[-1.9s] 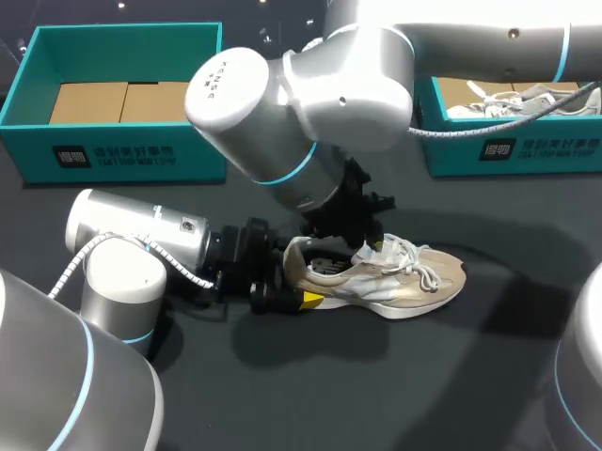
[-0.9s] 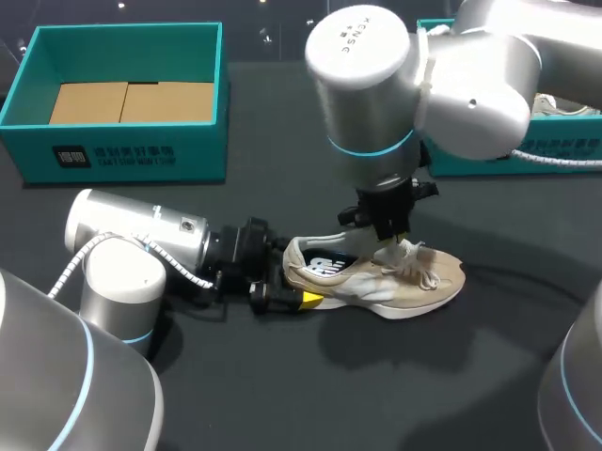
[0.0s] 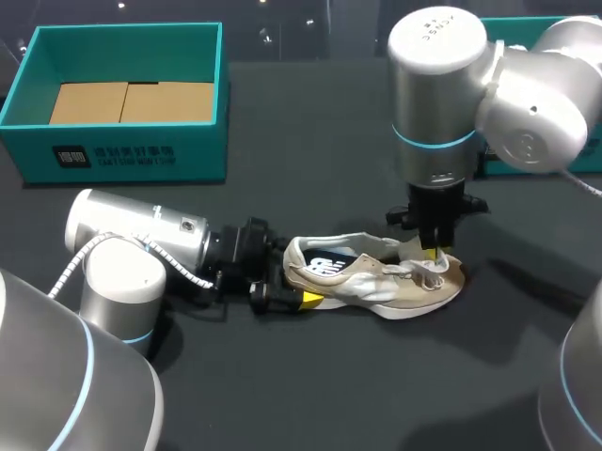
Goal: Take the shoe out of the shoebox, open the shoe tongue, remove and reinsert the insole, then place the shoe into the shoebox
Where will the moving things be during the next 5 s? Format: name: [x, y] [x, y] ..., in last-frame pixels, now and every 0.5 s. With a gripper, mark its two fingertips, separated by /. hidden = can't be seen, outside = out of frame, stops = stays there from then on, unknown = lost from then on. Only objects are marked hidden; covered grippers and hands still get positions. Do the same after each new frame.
robot's right gripper: [433, 257]/[435, 256] [441, 259]/[463, 257] [424, 244]/[460, 240] [374, 219]/[406, 206] [341, 224]/[341, 224] [322, 245]/[322, 245] [323, 247]/[323, 247] [319, 255]/[319, 255] [321, 257]/[321, 257] [338, 266]/[338, 266] [356, 267]/[358, 259]

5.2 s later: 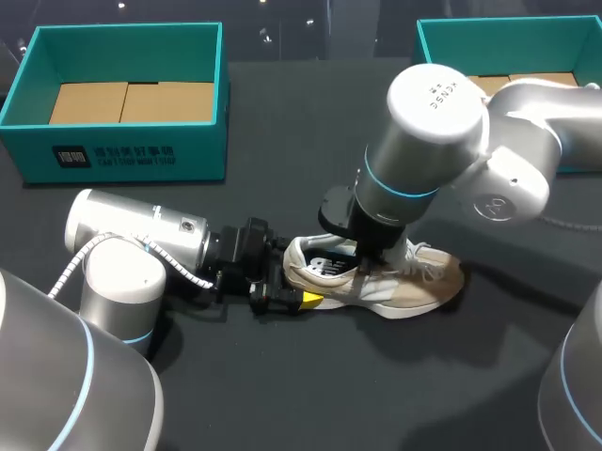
black insole with white logo: [371, 274] [371, 274] [371, 275] [370, 273] [368, 269] [342, 262] [332, 258] [332, 258] [332, 259] [329, 258] [313, 249]
robot's right gripper: [356, 273]/[360, 256] [358, 282]/[360, 270] [363, 281]/[363, 280] [365, 270]/[365, 269] [361, 259]/[360, 258] [331, 253]/[330, 251] [326, 258]/[322, 243] [331, 260]/[325, 239] [318, 267]/[315, 250] [308, 262]/[306, 257] [284, 253]/[284, 250]

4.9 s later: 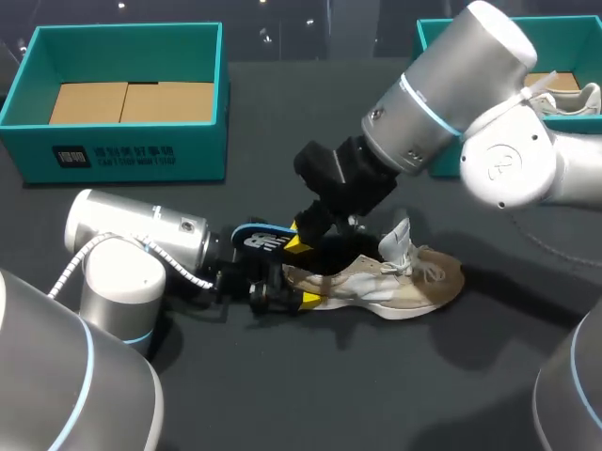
black insole with white logo: [315, 251] [304, 237] [299, 213] [322, 221] [356, 236] [385, 251] [395, 257] [392, 253] [390, 245] [382, 237] [382, 237]
robot's left gripper: [322, 263]/[321, 300] [322, 263]/[321, 300] [322, 263]/[321, 300] [322, 263]/[321, 300] [322, 263]/[321, 300] [322, 263]/[321, 300] [322, 263]/[321, 300] [322, 263]/[321, 300] [322, 263]/[321, 300] [320, 262]/[319, 300] [304, 263]/[304, 300]
robot's right gripper: [288, 253]/[288, 251] [266, 235]/[266, 233] [267, 206]/[267, 203] [294, 202]/[294, 200] [333, 216]/[333, 213] [364, 231]/[364, 229] [382, 236]/[382, 234] [383, 230]/[383, 229] [381, 222]/[381, 221] [373, 213]/[372, 212] [372, 212]/[372, 211]

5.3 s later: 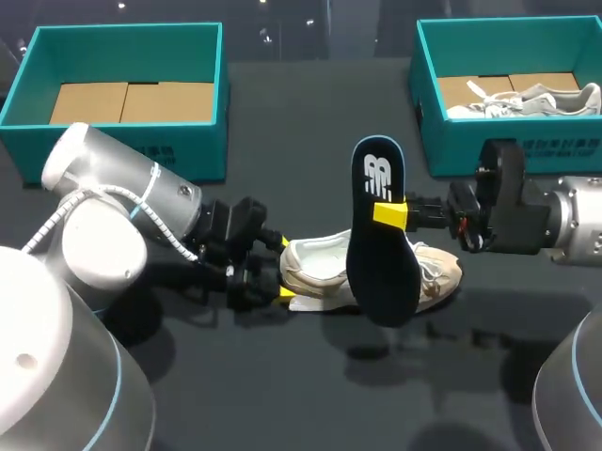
beige sneaker: [370, 275] [370, 275] [370, 275] [370, 275] [370, 275] [370, 275] [370, 275] [370, 275] [370, 275] [359, 265] [348, 261]
robot's left gripper: [292, 259]/[292, 298] [289, 252]/[292, 288] [289, 239]/[296, 276] [296, 236]/[302, 278] [302, 236]/[305, 277] [321, 212]/[324, 253] [340, 221]/[344, 256] [347, 241]/[348, 261] [350, 253]/[350, 257] [342, 245]/[341, 246] [338, 240]/[337, 241]

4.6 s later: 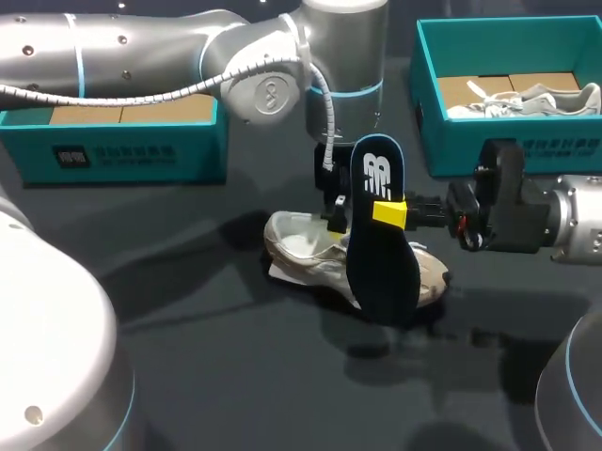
beige sneaker: [356, 263] [346, 261] [330, 262] [320, 266] [323, 272] [328, 277] [333, 280] stops
black insole with white logo: [382, 237] [382, 237] [382, 237] [382, 237] [382, 237] [382, 237] [382, 237] [382, 237] [382, 237] [386, 230] [409, 199]
robot's left gripper: [340, 241]/[339, 242] [337, 238]/[336, 239] [332, 235]/[330, 235] [330, 242]/[328, 242] [330, 247]/[328, 247] [343, 255]/[342, 255] [366, 252]/[347, 252] [381, 218]/[330, 226] [401, 174]/[351, 195] [391, 163]/[348, 191] [374, 143]/[343, 176]
robot's right gripper: [372, 212]/[372, 210] [372, 212]/[372, 210] [372, 212]/[372, 210] [372, 212]/[372, 210] [372, 212]/[372, 210] [372, 212]/[372, 210] [372, 212]/[372, 210] [372, 212]/[372, 210] [372, 212]/[372, 210] [372, 212]/[372, 210] [410, 163]/[410, 162]

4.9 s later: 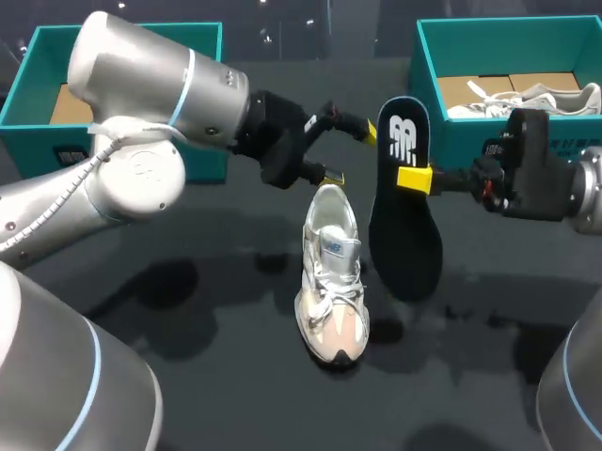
black insole with white logo: [404, 204] [427, 181] [431, 158] [430, 151] [424, 159] [416, 168] [402, 163] [398, 159] [394, 158] [374, 156] [354, 154]
robot's left gripper: [377, 146]/[344, 179] [366, 144]/[341, 180] [371, 138]/[354, 176] [372, 136]/[358, 176] [377, 132]/[365, 173] [389, 140]/[380, 171] [395, 146]/[390, 164] [394, 155]/[392, 161] [388, 155]/[388, 158] [355, 162]/[355, 165] [338, 159]/[337, 162]
robot's right gripper: [397, 177]/[397, 176] [421, 154]/[421, 153] [428, 118]/[427, 118] [425, 113]/[425, 114] [419, 122]/[419, 124] [406, 128]/[406, 130] [390, 128]/[390, 130] [386, 128]/[386, 130] [388, 121]/[386, 135] [416, 116]/[408, 156] [428, 120]/[418, 160]

